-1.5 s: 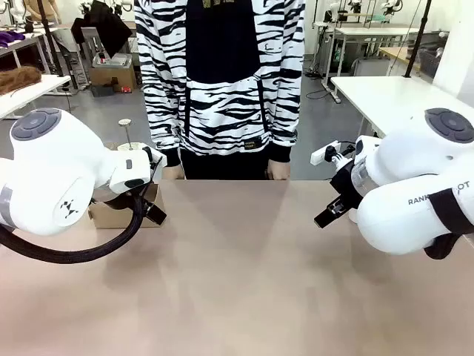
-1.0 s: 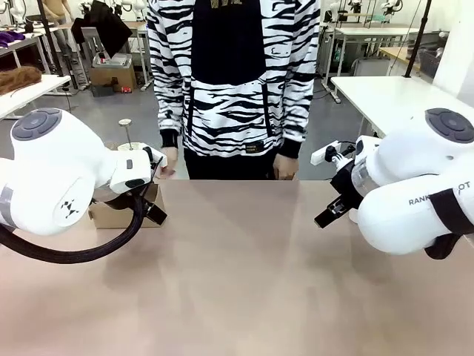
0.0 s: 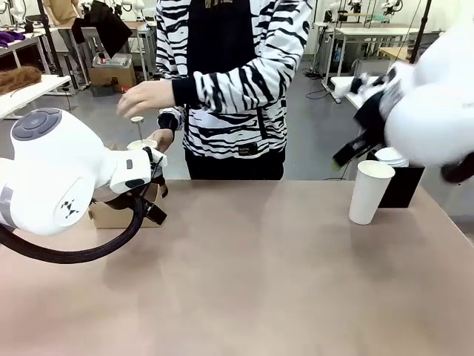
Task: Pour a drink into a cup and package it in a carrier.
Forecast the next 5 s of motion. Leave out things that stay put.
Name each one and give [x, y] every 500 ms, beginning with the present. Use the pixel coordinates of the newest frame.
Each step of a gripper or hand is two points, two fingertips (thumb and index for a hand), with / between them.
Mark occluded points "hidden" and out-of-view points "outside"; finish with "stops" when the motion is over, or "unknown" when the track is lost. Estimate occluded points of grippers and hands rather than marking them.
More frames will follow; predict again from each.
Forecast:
glass French press: [147, 168] [149, 167] [151, 167] [153, 166] [153, 166] [153, 166] [153, 166] [156, 163] [167, 146] [176, 128] [178, 124]
hand on the left: [149, 139]/[155, 150] [151, 137]/[156, 149] [153, 136]/[158, 149] [156, 135]/[159, 148] [156, 136]/[160, 149] [157, 137]/[160, 149] [157, 137]/[160, 149] [158, 133]/[160, 146] [165, 112]/[159, 126] [168, 95]/[164, 113] [166, 91]/[164, 111]
hand on the right: [132, 108]/[118, 112] [129, 116]/[114, 120] [126, 124]/[109, 128] [123, 132]/[104, 136] [129, 138]/[112, 143] [134, 143]/[118, 148] [136, 144]/[120, 149] [144, 136]/[128, 141] [161, 107]/[147, 114] [171, 82]/[163, 93] [173, 75]/[166, 88]
robot's right gripper: [363, 149]/[336, 164] [442, 116]/[430, 129] [442, 146]/[439, 160] [447, 143]/[445, 157] [442, 167]/[437, 179] [409, 190]/[404, 206] [401, 186]/[391, 199] [399, 187]/[390, 200] [383, 190]/[374, 202] [371, 188]/[362, 199] [363, 186]/[353, 197]

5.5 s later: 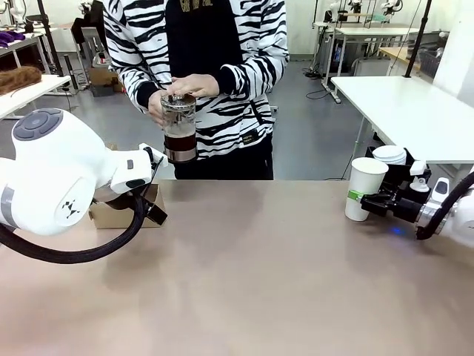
glass French press: [179, 128] [190, 125] [213, 119] [230, 116] [240, 118] [248, 124] [253, 130] stops
white paper cup: [364, 188] [367, 188] [367, 162] [312, 153] [285, 167] stops
hand on the left: [166, 94]/[163, 116] [179, 92]/[176, 111] [202, 87]/[199, 108] [218, 87]/[216, 104] [229, 91]/[227, 104] [240, 98]/[238, 111] [253, 104]/[248, 116] [261, 103]/[255, 115] [267, 103]/[260, 113] [271, 103]/[263, 111] [275, 105]/[266, 112]
hand on the right: [173, 79]/[167, 92] [186, 79]/[179, 89] [212, 69]/[208, 80] [230, 67]/[232, 78] [241, 70]/[248, 82] [250, 79]/[261, 91] [261, 87]/[276, 103] [267, 90]/[281, 109] [269, 91]/[284, 112] [270, 91]/[286, 114] [270, 93]/[286, 116]
robot's right gripper: [356, 183]/[347, 192] [358, 184]/[349, 192] [358, 158]/[349, 167] [302, 149]/[295, 157] [276, 165]/[269, 173] stops

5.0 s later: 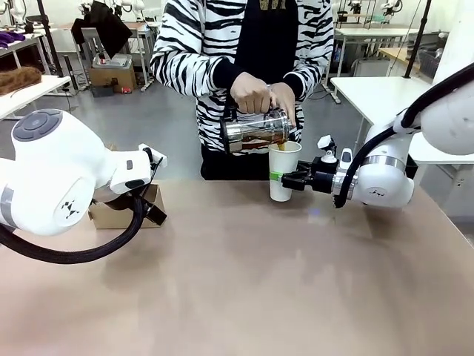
glass French press: [256, 131] [250, 142] [236, 137] [193, 151] [149, 164] [131, 170] stops
hand on the left: [275, 105]/[266, 112] [244, 116]/[241, 126] [218, 118]/[220, 130] [185, 127]/[186, 139] [152, 136]/[152, 149] [147, 151]/[144, 162] [167, 169]/[161, 178] [197, 179]/[191, 187] [226, 176]/[221, 184] [249, 174]/[250, 183] [260, 189]/[269, 199]
hand on the right: [270, 93]/[286, 116] [255, 92]/[267, 113] [223, 91]/[230, 101] [184, 110]/[181, 118] [145, 129]/[133, 134] [184, 142]/[177, 150] [255, 150]/[258, 160] [309, 145]/[316, 156] [369, 133]/[380, 145] [372, 131]/[385, 140] [322, 94]/[331, 109]

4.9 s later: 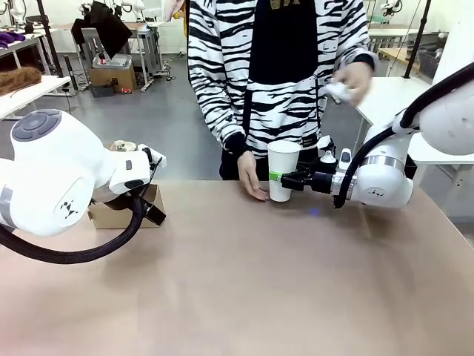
glass French press: [130, 170] [130, 170] [130, 170] [130, 170] [130, 170] [130, 170] [130, 170] [130, 170] [144, 165] [183, 151] [254, 124]
white paper cup: [283, 171] [283, 171] [283, 171] [283, 171] [283, 171] [283, 171] [283, 171] [284, 168] [311, 121] [335, 79] [342, 61]
white plastic cup lid: [338, 92] [284, 145] [286, 147] [285, 147] [285, 147] [285, 147] [285, 147] [286, 144] [315, 91] [340, 43] [349, 22]
hand on the left: [258, 188]/[268, 198] [270, 192]/[273, 201] [271, 190]/[270, 200] [258, 184]/[255, 192] [238, 179]/[234, 187] [211, 177]/[206, 185] [181, 171]/[170, 176] [141, 147]/[131, 148] [144, 135]/[135, 138] [180, 122]/[172, 128] [247, 101]/[243, 109]
hand on the right: [333, 80]/[341, 97] [276, 148]/[288, 156] [272, 139]/[273, 154] [297, 128]/[304, 138] [309, 130]/[318, 138] [302, 153]/[306, 159] [299, 165]/[302, 172] [291, 165]/[294, 173] [281, 166]/[285, 169] [275, 167]/[280, 165] outside
robot's right gripper: [277, 167]/[269, 175] [277, 167]/[269, 175] [277, 167]/[270, 175] [277, 167]/[270, 175] [277, 167]/[270, 175] [277, 167]/[270, 175] [277, 167]/[270, 175] [277, 167]/[270, 175] [299, 130]/[292, 136] [331, 58]/[327, 63] [336, 37]/[332, 42]

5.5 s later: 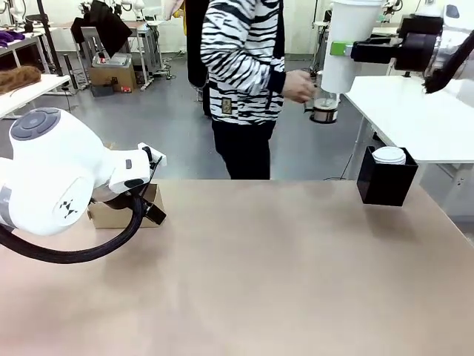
glass French press: [324, 98] [358, 89] [391, 80] [403, 80] [410, 82] [416, 85] stops
brown cardboard cup carrier: [124, 197] [124, 197] [124, 197] [124, 197] [124, 197] [124, 197] [124, 197] [124, 197] [124, 197] [124, 197] [124, 185]
white lidded paper cup: [102, 188] [102, 188] [102, 188] [102, 188] [102, 188] [102, 188] [102, 188] [102, 188] [102, 188] [102, 188] [100, 174]
hand on the left: [313, 79]/[314, 90] [350, 75]/[351, 83] [387, 71]/[387, 77] [399, 71]/[399, 78] [405, 74]/[405, 81] [411, 76]/[410, 85] [414, 76]/[415, 87] [373, 91]/[372, 102] [315, 107]/[311, 115] [273, 106]/[270, 111] [233, 108]/[229, 113]
hand on the right: outside outside outside outside outside outside outside outside outside [329, 105]/[333, 110] [293, 102]/[297, 108]
robot's left gripper: [162, 222]/[137, 206] [162, 222]/[137, 205] [151, 187]/[122, 174] [137, 138]/[99, 130] [127, 143]/[91, 140] [133, 151]/[98, 150] [127, 153]/[102, 153] [123, 157]/[107, 157] [115, 158]/[115, 158] [116, 158]/[115, 158] [117, 140]/[116, 140]

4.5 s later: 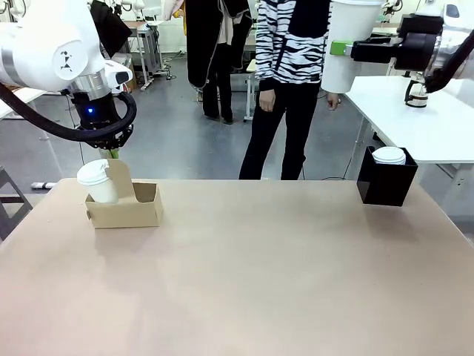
white paper cup: [350, 44] [350, 44] [350, 44] [350, 44] [350, 44] [350, 44] [350, 44] [348, 47] [319, 75] [284, 109] [270, 124]
white plastic cup lid: [358, 1] [358, 1] [358, 1] [358, 1] [358, 1] [358, 1] [358, 1] [356, 2] [325, 34] [288, 74] [274, 90]
brown cardboard cup carrier: [124, 197] [124, 185] [163, 201] [203, 218] [234, 233] [234, 240] stops
white lidded paper cup: [102, 188] [100, 174] [140, 190] [181, 207] [214, 223] [215, 231] stops
hand on the left: [273, 106]/[270, 111] [233, 108]/[229, 113] outside outside outside [202, 140]/[199, 145] [200, 151]/[196, 158] [213, 159]/[209, 167] [209, 168]/[204, 175] [200, 177]/[194, 184] [196, 181]/[190, 188]
hand on the right: [329, 105]/[333, 110] [293, 102]/[297, 108] [292, 111]/[296, 116] [292, 120]/[295, 125] [290, 128]/[293, 133] [282, 133]/[285, 138] [283, 139]/[286, 145] [297, 151]/[302, 158] [296, 160]/[302, 165] [290, 168]/[296, 170] [288, 172]/[294, 174]
robot's left gripper: [116, 158]/[115, 158] [117, 140]/[116, 140] [157, 128]/[156, 128] [210, 164]/[210, 164] [235, 188]/[234, 188] [239, 198]/[238, 198] [242, 198]/[238, 198] [246, 195]/[229, 195] [232, 160]/[188, 156] [134, 143]/[104, 124] [126, 150]/[101, 130]
robot's right gripper: [335, 43]/[331, 47] [335, 42]/[331, 47] [335, 42]/[331, 47] [335, 42]/[331, 47] [335, 42]/[331, 47] [335, 42]/[331, 47] [335, 42]/[331, 47] [335, 44]/[331, 48] [295, 78]/[299, 83] [258, 108]/[264, 121] [255, 118]/[261, 132]

